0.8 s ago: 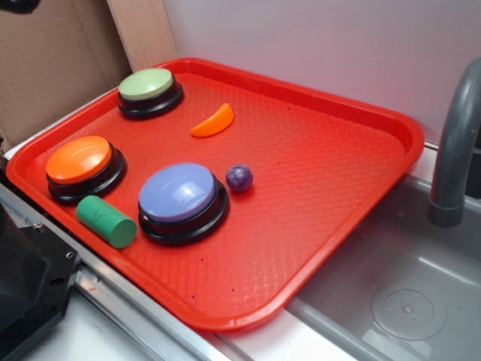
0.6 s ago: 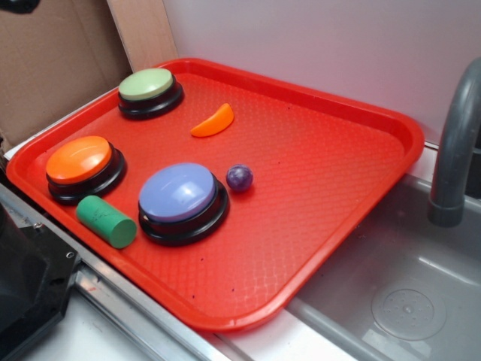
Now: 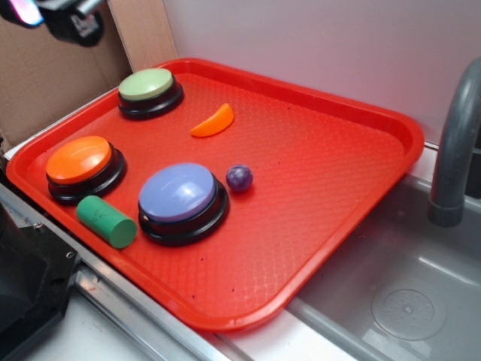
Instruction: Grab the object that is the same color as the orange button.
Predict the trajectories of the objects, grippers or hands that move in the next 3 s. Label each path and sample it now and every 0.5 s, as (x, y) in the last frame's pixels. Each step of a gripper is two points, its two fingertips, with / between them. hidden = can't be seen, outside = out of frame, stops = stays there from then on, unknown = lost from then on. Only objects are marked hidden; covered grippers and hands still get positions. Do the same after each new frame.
orange toy fruit slice: (215, 123) (215, 124) (215, 124) (214, 125) (211, 126) (207, 126) (204, 126)
robot's right gripper: (47, 28)/(91, 41) (157, 81)/(203, 86) (199, 106)/(244, 115) (209, 125)/(249, 132) (214, 123)/(242, 126) (216, 125)/(238, 128) (207, 106)/(228, 107)

